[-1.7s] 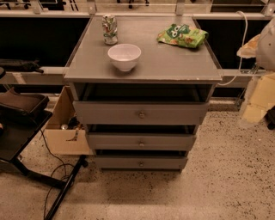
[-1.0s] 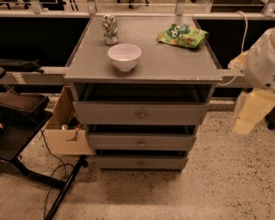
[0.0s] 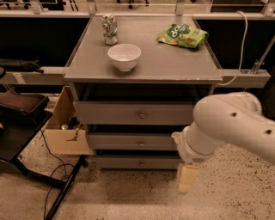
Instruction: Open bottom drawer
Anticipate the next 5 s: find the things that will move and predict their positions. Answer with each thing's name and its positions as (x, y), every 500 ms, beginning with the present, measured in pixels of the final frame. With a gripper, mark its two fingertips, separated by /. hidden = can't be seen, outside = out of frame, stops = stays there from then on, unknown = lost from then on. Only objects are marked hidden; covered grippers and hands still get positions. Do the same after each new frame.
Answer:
gripper with yellow fingers: (173, 135)/(182, 192) (168, 142)/(176, 198) (162, 143)/(168, 198) (156, 142)/(160, 196) (158, 142)/(162, 192) (163, 144)/(167, 188) (161, 149)/(164, 192) (158, 155)/(161, 195) (157, 156)/(160, 192) (156, 157)/(158, 189) (156, 156)/(157, 188)

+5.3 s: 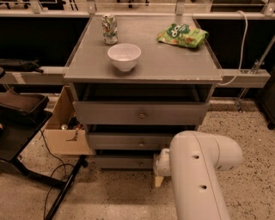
gripper with yellow fingers: (156, 155)/(157, 187) (154, 155)/(157, 187) (153, 155)/(156, 186) (151, 154)/(154, 186) (150, 154)/(153, 185) (150, 154)/(152, 178) (152, 157)/(153, 165) (152, 159)/(153, 165) (152, 160)/(153, 166) stops

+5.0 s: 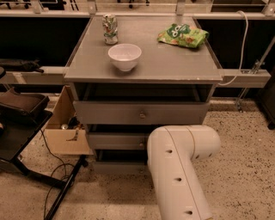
gripper with yellow fingers: (153, 162)/(153, 168) (153, 163)/(154, 169) (153, 165)/(154, 171) (154, 166)/(154, 172) (154, 168)/(155, 174) (154, 169)/(155, 175) (154, 170)/(155, 176) (154, 166)/(156, 182) (154, 161)/(158, 191) (154, 163)/(157, 191) (154, 165)/(156, 190)

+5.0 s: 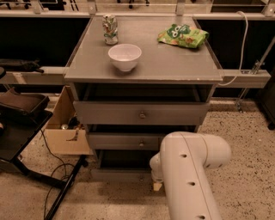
gray drawer with round knob: (141, 166) (141, 168) (141, 170) (140, 171) stops
gripper with yellow fingers: (154, 165)/(156, 190) (156, 170)/(157, 189) (157, 176)/(158, 188) (158, 180)/(159, 187) (158, 180)/(159, 187) (158, 182)/(159, 189) (158, 182)/(159, 189) (158, 182)/(159, 189) (158, 182)/(159, 189) (158, 181)/(158, 191) (157, 176)/(157, 199)

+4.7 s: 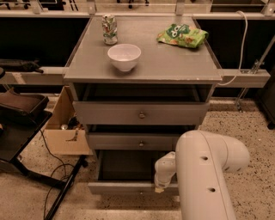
gripper with yellow fingers: (158, 181)/(158, 192) (157, 173)/(157, 203) (155, 169)/(155, 206) (153, 171)/(153, 205) (152, 183)/(150, 208) (152, 191)/(152, 202) (152, 193)/(152, 200) (153, 193)/(153, 199) (153, 192)/(153, 200) (152, 181)/(151, 209) (152, 176)/(150, 212)

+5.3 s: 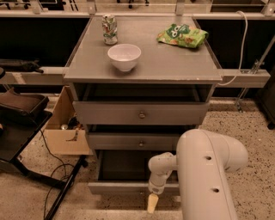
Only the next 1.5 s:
gripper with yellow fingers: (152, 175)/(150, 213) (156, 171)/(156, 212) (162, 172)/(165, 206) (168, 174)/(171, 199)

